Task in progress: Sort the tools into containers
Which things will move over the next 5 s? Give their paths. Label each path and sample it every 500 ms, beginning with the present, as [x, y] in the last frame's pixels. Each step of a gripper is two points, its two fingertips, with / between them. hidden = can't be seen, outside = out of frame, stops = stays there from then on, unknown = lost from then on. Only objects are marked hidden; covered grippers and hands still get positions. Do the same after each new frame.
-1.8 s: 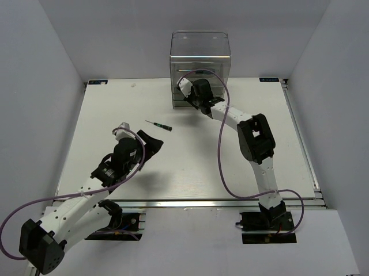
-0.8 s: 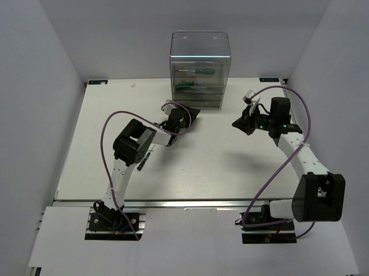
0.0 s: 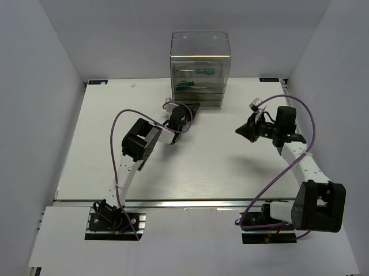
robot's left gripper: [198, 104]/[198, 104] [197, 105]/[198, 103] [198, 101]/[199, 99] [197, 102]/[197, 102] [195, 106]/[195, 106] [192, 114]/[192, 112] [190, 118]/[194, 112] [140, 131]/[148, 122] [125, 164]/[133, 154] [125, 170]/[133, 159] [130, 161]/[132, 159]
robot's right gripper: [236, 130]/[236, 130] [236, 131]/[236, 131] [236, 131]/[236, 131] [236, 131]/[236, 131] [236, 131]/[236, 131] [234, 133]/[236, 131] [223, 136]/[223, 135] [181, 135]/[186, 125] [161, 140]/[168, 129] [162, 135]/[168, 125] [163, 124]/[165, 120]

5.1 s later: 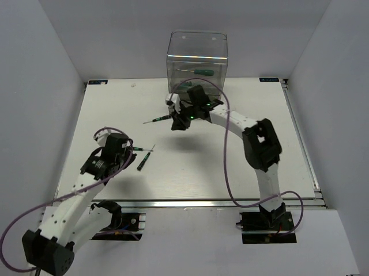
small black-green screwdriver 2: [138, 149] [138, 149] [138, 149] [141, 141] [158, 122] [193, 107] [193, 112] [193, 115] stops
robot's left gripper: [133, 156]/[133, 156] [129, 158]/[137, 147] [132, 154]/[136, 145] [135, 147]/[136, 146] [156, 125]/[156, 124] [193, 102]/[193, 101] [190, 109]/[191, 101] [175, 110]/[175, 109] [115, 136]/[127, 127] [98, 152]/[113, 141] [96, 157]/[110, 146]
robot's right gripper: [171, 129]/[172, 126] [190, 146]/[192, 135] [197, 149]/[200, 138] [203, 149]/[205, 139] [213, 146]/[218, 137] [234, 134]/[234, 134] [234, 136]/[236, 135] [216, 152]/[216, 143] [163, 158]/[155, 148] [147, 167]/[138, 159] [145, 165]/[139, 160]

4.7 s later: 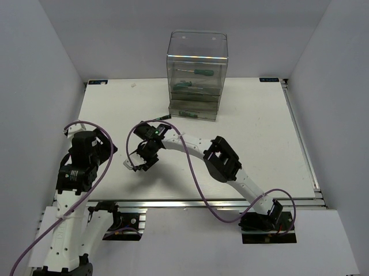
small black-green screwdriver 3: hidden [156, 163] [162, 165] [177, 164] [200, 125] hidden [198, 105] [198, 105] [198, 108] stops
robot's left gripper: [97, 155]/[112, 144] [94, 159]/[109, 148] [93, 162]/[108, 151] [102, 165]/[115, 153] [122, 163]/[131, 151] [139, 152]/[143, 138] [146, 141]/[149, 128] [158, 121]/[159, 111] [162, 115]/[163, 105] [160, 126]/[160, 116] [159, 125]/[159, 117]
robot's right gripper: [146, 167]/[139, 160] [148, 166]/[144, 163] [162, 171]/[158, 169] [173, 170]/[171, 168] [192, 130]/[192, 128] [196, 99]/[196, 97] [194, 102]/[194, 98] [196, 99]/[197, 97] [209, 112]/[210, 109] [214, 115]/[216, 112] [217, 120]/[218, 118]

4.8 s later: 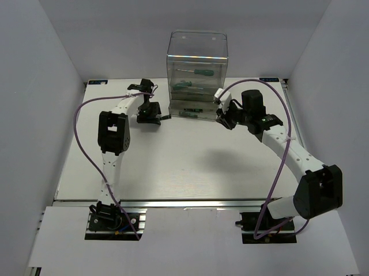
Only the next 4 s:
small black-green screwdriver 1: [158, 119] [158, 123] [157, 130] [178, 111] [184, 107] [184, 109] [184, 109] hidden hidden
robot's left gripper: [159, 124]/[160, 115] [158, 126]/[158, 123] [157, 132]/[157, 130] [177, 109]/[178, 108] [186, 108]/[186, 105] [187, 107]/[187, 105] [164, 115]/[166, 109] [137, 144]/[145, 134] [130, 151]/[141, 139]
robot's right gripper: [216, 120]/[218, 118] [218, 119]/[219, 117] [218, 122]/[219, 120] [222, 127]/[223, 126] [225, 129]/[226, 127] [223, 135]/[223, 135] [206, 139]/[206, 139] [195, 114]/[195, 114] [194, 105]/[194, 105]

